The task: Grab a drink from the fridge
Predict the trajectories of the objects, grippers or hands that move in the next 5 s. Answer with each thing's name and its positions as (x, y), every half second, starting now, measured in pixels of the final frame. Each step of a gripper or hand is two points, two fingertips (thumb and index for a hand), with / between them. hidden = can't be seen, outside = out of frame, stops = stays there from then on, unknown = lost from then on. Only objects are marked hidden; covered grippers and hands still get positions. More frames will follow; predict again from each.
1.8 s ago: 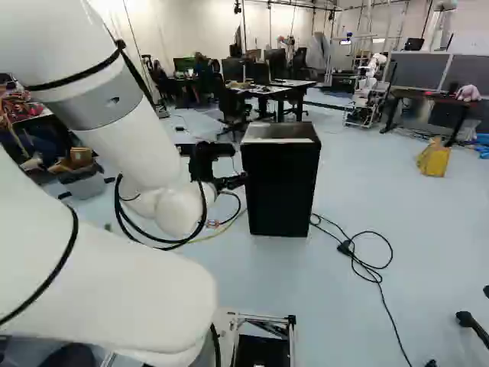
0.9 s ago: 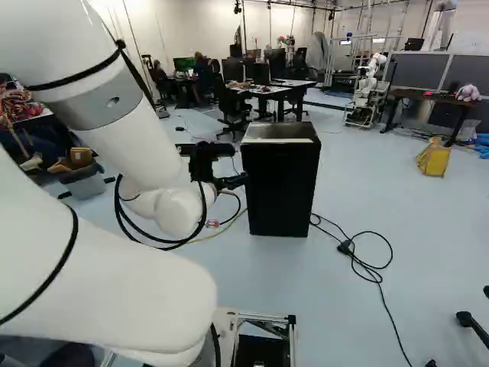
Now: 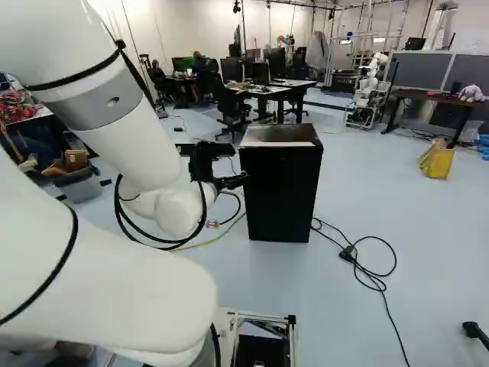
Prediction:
black mini fridge door: (280, 194) (275, 198) (272, 200) (276, 206) (282, 211) stops

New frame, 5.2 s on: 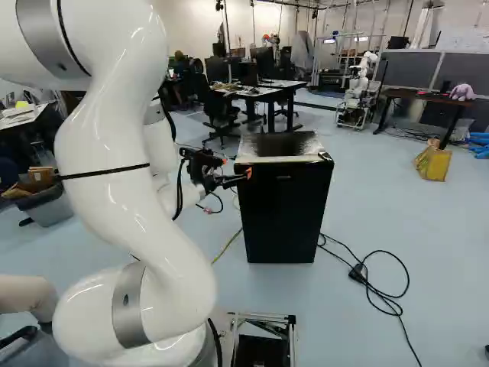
robot gripper with orange fingertips: (227, 160)/(251, 168) (225, 161)/(248, 170) (225, 161)/(248, 170) (226, 162)/(248, 172) (227, 164)/(249, 174) (228, 166)/(250, 177) (231, 166)/(251, 177) (233, 166)/(253, 178) (234, 165)/(254, 178) (236, 165)/(255, 179) (239, 166)/(257, 181)

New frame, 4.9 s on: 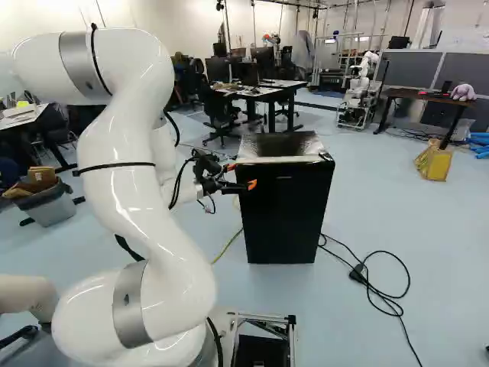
black mini fridge door: (283, 212) (283, 216) (283, 219) (284, 220) (285, 222) (285, 225) (287, 228) (289, 231) (292, 234) (296, 238) (301, 242)
robot gripper with orange fingertips: (238, 165)/(257, 180) (242, 168)/(259, 183) (244, 170)/(260, 185) (246, 173)/(261, 190) (246, 177)/(262, 195) (246, 183)/(263, 203) (246, 191)/(265, 210) (250, 196)/(268, 218) (259, 200)/(274, 224) (269, 204)/(281, 232) (281, 211)/(288, 243)

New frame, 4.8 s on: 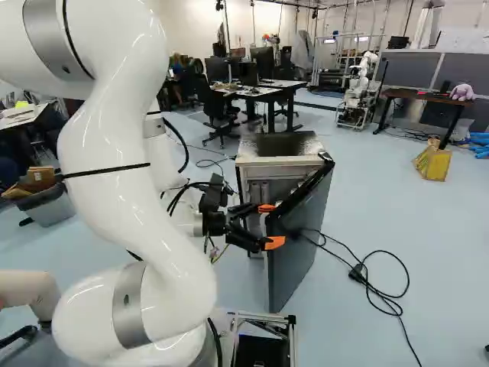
black mini fridge door: (299, 241) (304, 245) (310, 247) (317, 249) (326, 250) (336, 249) (340, 249) stops
red soda can: (281, 214) (289, 219) (299, 222) (309, 226) (320, 231) (332, 234) (336, 234) stops
robot gripper with orange fingertips: (276, 208)/(285, 239) (290, 214)/(293, 249) (306, 220)/(301, 258) (323, 226)/(310, 267) (342, 227)/(322, 268) (362, 229)/(337, 268) (365, 229)/(340, 268) (364, 225)/(343, 266) (343, 208)/(343, 250) (315, 198)/(331, 229) (293, 190)/(316, 214)

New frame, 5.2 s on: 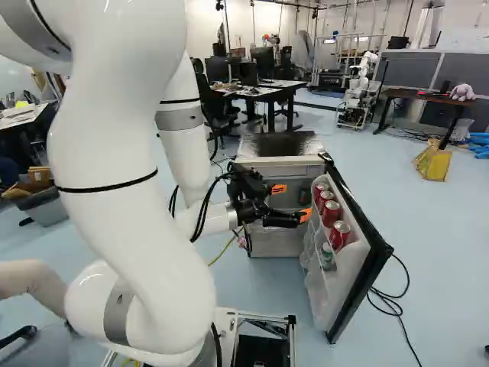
robot gripper with orange fingertips: (287, 187)/(312, 209) (285, 196)/(309, 216) (286, 203)/(309, 222) (289, 207)/(311, 227) (292, 209)/(312, 232) (298, 213)/(313, 239) (302, 215)/(315, 243) (305, 213)/(317, 243) (308, 211)/(319, 243) (314, 211)/(323, 243) (322, 211)/(329, 244)
human hand: outside outside (0, 310)/(8, 319) (1, 309)/(14, 315) (4, 307)/(25, 309) (3, 309)/(27, 310) (2, 312)/(25, 314) (1, 314)/(17, 320) (0, 316)/(9, 326) outside outside

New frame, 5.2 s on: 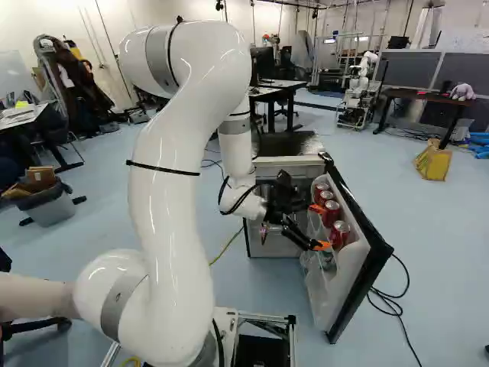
robot gripper with orange fingertips: (325, 211)/(331, 245) (328, 212)/(337, 245) (329, 212)/(341, 244) (332, 213)/(342, 240) (334, 216)/(342, 237) (336, 218)/(342, 235) (336, 219)/(342, 235) (336, 219)/(342, 235) (338, 219)/(345, 235) (344, 220)/(351, 236) (345, 221)/(351, 235)

